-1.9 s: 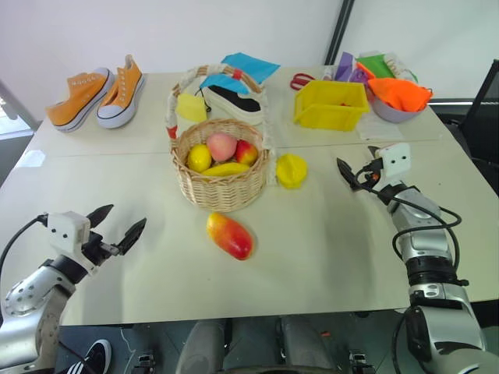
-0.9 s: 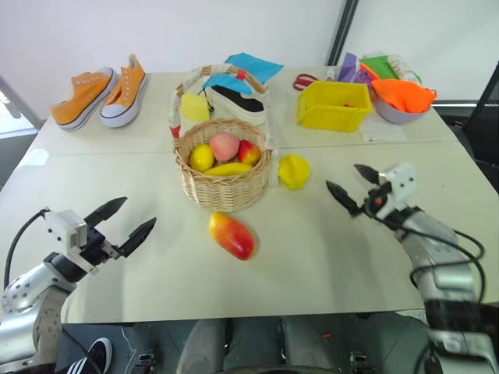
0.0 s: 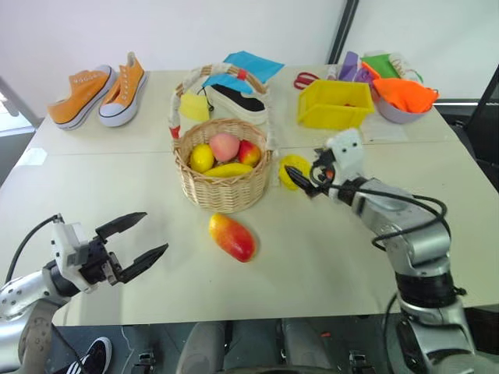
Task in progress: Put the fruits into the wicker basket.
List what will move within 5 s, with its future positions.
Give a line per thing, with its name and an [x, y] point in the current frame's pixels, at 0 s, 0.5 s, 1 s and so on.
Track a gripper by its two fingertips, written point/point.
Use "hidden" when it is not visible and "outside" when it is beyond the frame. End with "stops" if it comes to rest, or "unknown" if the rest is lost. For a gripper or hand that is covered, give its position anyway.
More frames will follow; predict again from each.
yellow starfruit: [294, 171] [292, 171] [293, 171] [318, 175] [268, 157] [216, 156] [227, 169] [233, 172] stops
left gripper: [147, 213]/[168, 244] [150, 212]/[172, 243] [150, 206]/[174, 237] [147, 203]/[171, 233] [135, 196]/[160, 223] [136, 197]/[162, 222] [170, 206]/[189, 241] [205, 210]/[217, 247] [234, 213]/[237, 251] [242, 216]/[242, 255] [239, 220]/[239, 247]
right gripper: [285, 166]/[314, 150] [281, 168]/[303, 152] [284, 168]/[305, 161] [311, 174]/[333, 165] [266, 164]/[285, 140] [207, 151]/[228, 118] [262, 180]/[277, 144] [299, 222]/[306, 180] [317, 256]/[318, 208] [310, 257]/[311, 210] [304, 248]/[306, 202]

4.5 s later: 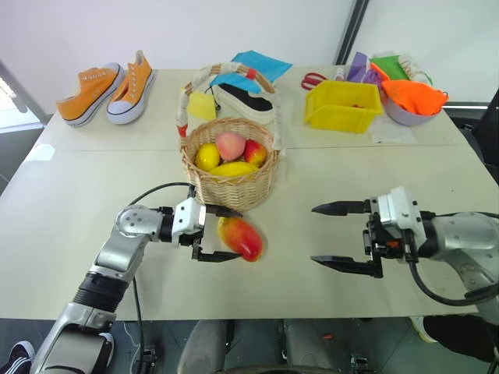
red-yellow mango: [240, 238] [242, 238] [243, 240] [244, 239] [244, 241] [242, 248] [234, 213] [226, 178] [219, 150] stops
wicker basket: [230, 153] [230, 153] [230, 153] [230, 153] [227, 153] [227, 153] [225, 154] [224, 154] stops
pink peach: [231, 146] [231, 146] [231, 146] [231, 146] [228, 146] [228, 146] [226, 146] [224, 146] stops
left gripper: [242, 216]/[242, 255] [239, 220]/[239, 247] [235, 214]/[235, 247] [239, 211]/[237, 250] [257, 225]/[249, 262] [251, 233]/[246, 263] [235, 193]/[241, 221] [220, 152]/[236, 179] [210, 126]/[233, 153] [162, 153]/[189, 176] [114, 181]/[144, 199]
right gripper: [310, 257]/[311, 210] [304, 248]/[306, 202] [302, 245]/[305, 199] [299, 242]/[302, 196] [297, 236]/[301, 192] [297, 238]/[302, 195] [296, 223]/[303, 182] [294, 209]/[305, 170] [293, 199]/[306, 161] [267, 164]/[290, 136] [242, 129]/[274, 111]

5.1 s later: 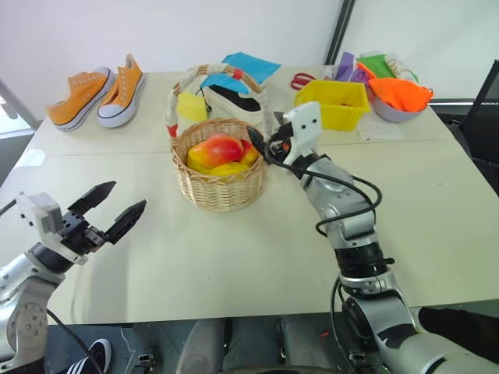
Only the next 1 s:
yellow starfruit: [228, 173] [253, 170] [370, 169]
red-yellow mango: [216, 151] [233, 151] [355, 146]
wicker basket: [220, 154] [245, 151] [373, 151]
yellow lemon: [198, 161] [219, 159] hidden
pink peach: [221, 146] [242, 144] hidden
small red-yellow fruit: [246, 153] [267, 149] [391, 152]
left gripper: [116, 182]/[146, 200] [132, 178]/[160, 197] [166, 178]/[188, 202]
right gripper: [247, 126]/[274, 112] [283, 119]/[297, 118] [425, 124]/[441, 124]

